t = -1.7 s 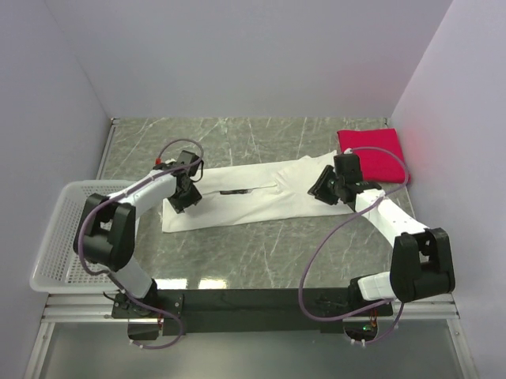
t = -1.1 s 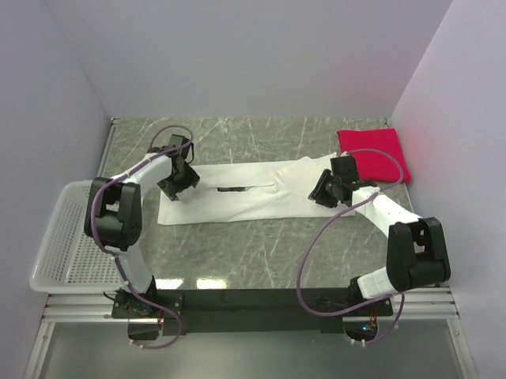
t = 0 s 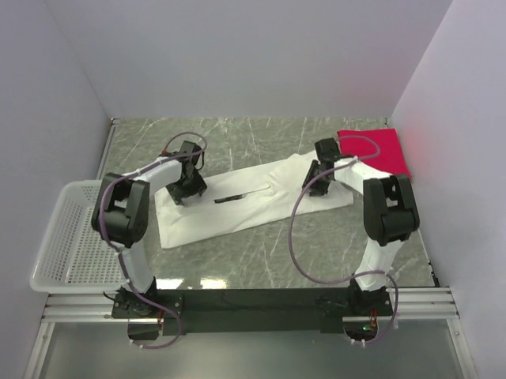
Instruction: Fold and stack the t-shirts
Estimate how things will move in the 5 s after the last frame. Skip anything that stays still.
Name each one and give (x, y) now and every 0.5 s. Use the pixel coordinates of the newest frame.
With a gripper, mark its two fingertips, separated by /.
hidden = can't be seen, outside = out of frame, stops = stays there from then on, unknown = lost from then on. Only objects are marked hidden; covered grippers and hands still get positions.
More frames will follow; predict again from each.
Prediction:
white t-shirt: (252, 198) (252, 202) (244, 206) (243, 207) (243, 207) (239, 207) (232, 207) (228, 207) (229, 206) (230, 206) (234, 208)
robot's left gripper: (184, 204)/(200, 195) (203, 230)/(217, 217) (196, 232)/(214, 216) (168, 198)/(190, 184) (164, 196)/(187, 185) (163, 194)/(186, 183) (162, 195)/(186, 185) (162, 195)/(184, 185) (217, 213)/(235, 212) (228, 235)/(239, 235) (232, 240)/(242, 239)
robot's right gripper: (303, 191)/(309, 194) (290, 168)/(296, 170) (306, 175)/(312, 177) (286, 187)/(297, 191) (283, 168)/(290, 173) (268, 166)/(274, 170) (240, 168)/(247, 169) (256, 180)/(260, 181) (295, 158)/(297, 160) (288, 160)/(290, 161) (305, 154)/(306, 156)

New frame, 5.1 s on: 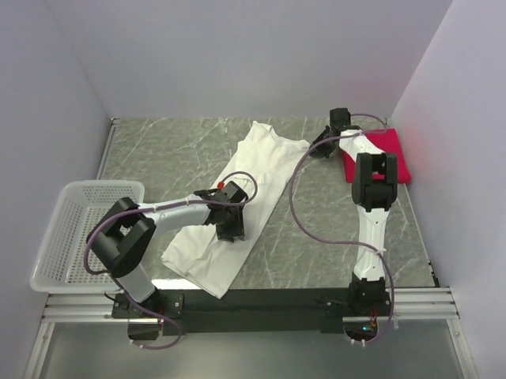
robot's left gripper: (233, 241)/(243, 240) (233, 242)/(244, 240) (233, 244)/(243, 241) (230, 246)/(239, 242) (217, 247)/(234, 239) (216, 230)/(230, 228) (227, 221)/(235, 221) (234, 220)/(236, 220) (231, 221)/(231, 221) (229, 213)/(238, 213) (252, 180)/(259, 182)
robot's right gripper: (309, 153)/(310, 154) (308, 159)/(312, 163) (301, 160)/(304, 164) (303, 162)/(303, 162) (304, 163)/(304, 163) stops

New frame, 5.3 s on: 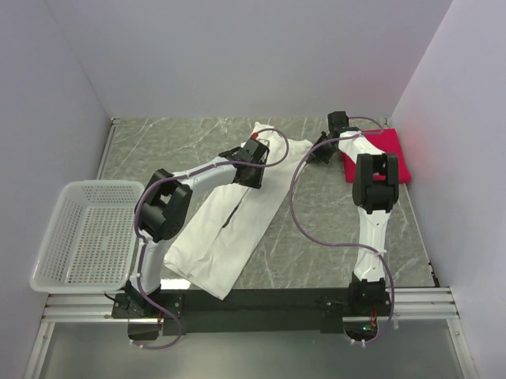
white t-shirt: (236, 209) (236, 209) (239, 207) (245, 202) (249, 200) (249, 200) (253, 201) stops
robot's left gripper: (253, 185)/(259, 186) (253, 188)/(256, 190) (249, 184)/(249, 184) (238, 176)/(260, 176) (202, 225)/(217, 220) (197, 252)/(207, 248) (196, 258)/(210, 251) (185, 265)/(203, 256) (183, 262)/(201, 254) (193, 259)/(201, 256) (196, 258)/(196, 258)
robot's right gripper: (307, 162)/(307, 162) (307, 161)/(307, 161) (307, 160)/(307, 160) (316, 150)/(317, 151) (284, 156)/(290, 157) (242, 250)/(247, 247) (252, 261)/(258, 258) (249, 266)/(257, 258) (246, 289)/(252, 279) (248, 288)/(252, 279) (250, 284)/(250, 284)

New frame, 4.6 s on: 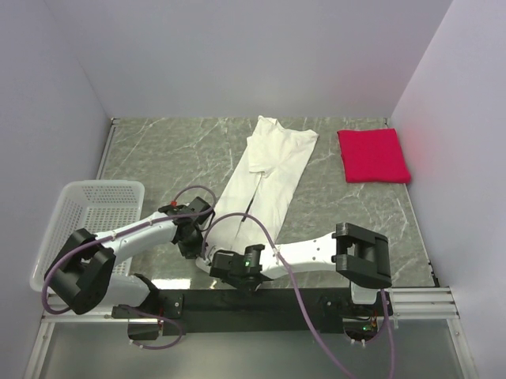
white t-shirt: (255, 202) (253, 206) (254, 203) (257, 193) (259, 189) (259, 188) (260, 187) (260, 187) (260, 187) (260, 188) (258, 192)
robot's left gripper: (197, 257)/(200, 256) (192, 260)/(192, 260) (192, 244)/(192, 244) (214, 199)/(214, 199) (225, 183)/(225, 183) (230, 181)/(230, 181) (233, 178)/(233, 178) (222, 189)/(239, 182) (213, 205)/(223, 199) (223, 214)/(228, 212) (224, 226)/(229, 223)
robot's right gripper: (248, 287)/(251, 280) (246, 289)/(246, 289) (242, 275)/(242, 275) (267, 225)/(267, 225) (274, 207)/(274, 207) (278, 207)/(278, 207) (280, 205)/(280, 205) (280, 208)/(280, 208) (280, 207)/(280, 207) (291, 194)/(293, 193) (290, 192)/(297, 190)

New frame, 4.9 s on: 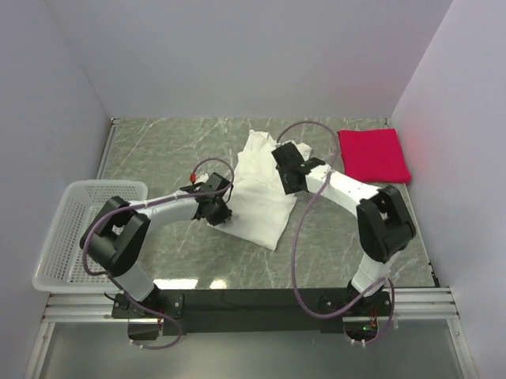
white t-shirt: (259, 190) (251, 206) (251, 206) (251, 206) (251, 206) (251, 206) (251, 204) (251, 204) (252, 201) (256, 194) (258, 188)
robot's left gripper: (224, 222)/(229, 219) (213, 244)/(227, 235) (215, 200)/(230, 197) (220, 198)/(232, 198) (225, 200)/(227, 200) (221, 199)/(221, 199) (220, 197)/(220, 197) (207, 188)/(225, 185) (222, 224)/(230, 222) (233, 206)/(245, 200) (236, 222)/(246, 217)
robot's right gripper: (292, 189)/(298, 187) (294, 208)/(302, 209) (287, 208)/(294, 211) (285, 214)/(291, 216) (287, 214)/(288, 214) (286, 209)/(286, 209) (285, 201)/(285, 201) (285, 196)/(292, 197) (274, 201)/(278, 203) (279, 178)/(283, 180) (272, 211)/(275, 212)

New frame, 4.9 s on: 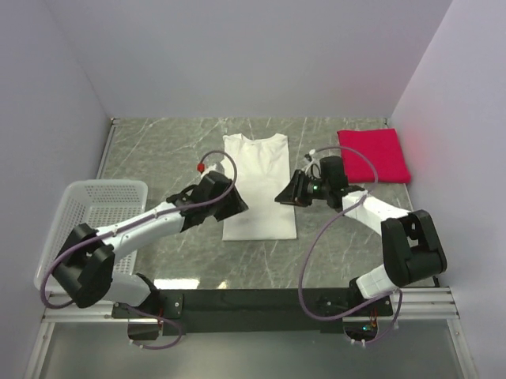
white t-shirt: (259, 188) (257, 189) (256, 193) (255, 195) (255, 195) (255, 195) (255, 195) (255, 195) (254, 196) (253, 209) (253, 228)
robot's left gripper: (235, 212)/(247, 207) (238, 235)/(244, 231) (232, 241)/(238, 236) (211, 247)/(225, 237) (210, 252)/(223, 245) (215, 249)/(225, 245) (225, 246)/(225, 246) (225, 246)/(225, 246) (225, 246)/(225, 246) (221, 252)/(221, 252) (223, 283)/(223, 283)
robot's right gripper: (275, 200)/(279, 201) (274, 230)/(276, 230) (292, 234)/(293, 235) (299, 233)/(303, 234) (289, 237)/(299, 238) (291, 237)/(301, 239) (289, 240)/(299, 243) (287, 244)/(296, 245) (286, 245)/(288, 246) (292, 252)/(292, 252) (306, 273)/(306, 273)

